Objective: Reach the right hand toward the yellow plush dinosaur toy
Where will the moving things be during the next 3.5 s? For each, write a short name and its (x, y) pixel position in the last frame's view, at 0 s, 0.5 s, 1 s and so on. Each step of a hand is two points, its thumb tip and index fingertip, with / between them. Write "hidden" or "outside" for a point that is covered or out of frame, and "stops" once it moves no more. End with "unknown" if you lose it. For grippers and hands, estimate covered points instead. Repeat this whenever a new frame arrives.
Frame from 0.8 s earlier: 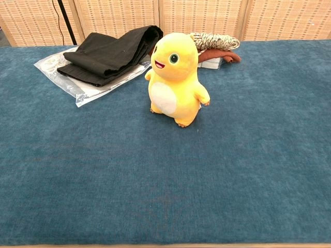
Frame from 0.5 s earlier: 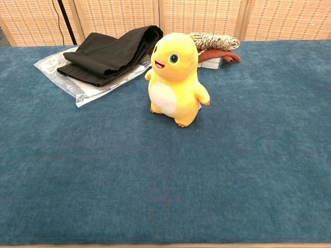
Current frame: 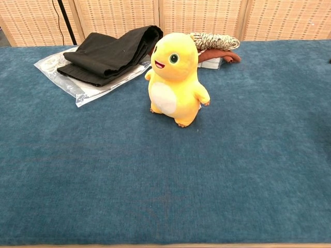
black and white robot hand: outside (257, 105)/(256, 81) (223, 114)/(228, 98) (213, 114)/(219, 99) (204, 112)/(212, 100) (200, 106)/(210, 96) (199, 102)/(210, 94) (197, 100)/(208, 94)

